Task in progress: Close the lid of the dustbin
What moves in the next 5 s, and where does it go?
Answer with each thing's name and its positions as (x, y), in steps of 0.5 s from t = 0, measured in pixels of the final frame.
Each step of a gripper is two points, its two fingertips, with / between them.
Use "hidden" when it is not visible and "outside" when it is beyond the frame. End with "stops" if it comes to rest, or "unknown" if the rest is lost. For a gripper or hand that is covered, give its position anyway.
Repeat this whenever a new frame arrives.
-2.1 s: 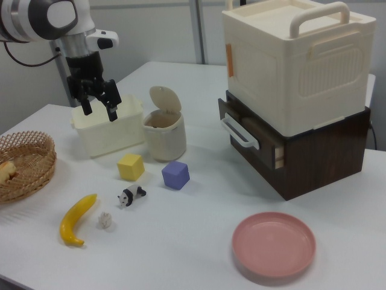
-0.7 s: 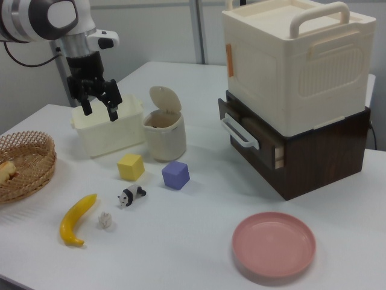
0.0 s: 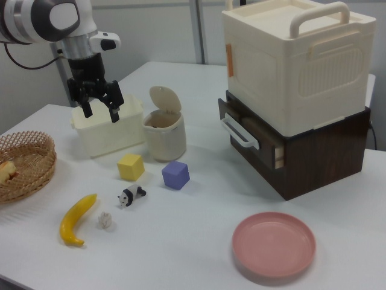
gripper: (116, 121)/(92, 117) (110, 124)/(100, 122) (106, 123)/(105, 123) (114, 118)/(114, 118) (139, 110)/(138, 110) (158, 90)/(158, 90) (169, 76)/(169, 76) (170, 73)/(170, 73) (166, 79)/(166, 79) (167, 81)/(167, 81) (167, 90)/(166, 90)

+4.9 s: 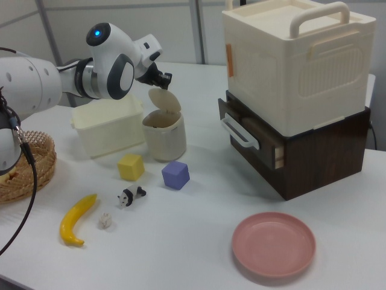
beige dustbin lid: (165, 101) (164, 109) (163, 117) stops
gripper: (167, 88)/(167, 88) (164, 104)/(163, 104) (157, 121)/(157, 120) (157, 121)/(156, 121) (154, 112)/(154, 112) (137, 103)/(137, 103) (112, 103)/(111, 103) (110, 108)/(107, 107) (121, 114)/(103, 111) (125, 113)/(101, 109) (125, 112)/(102, 109)

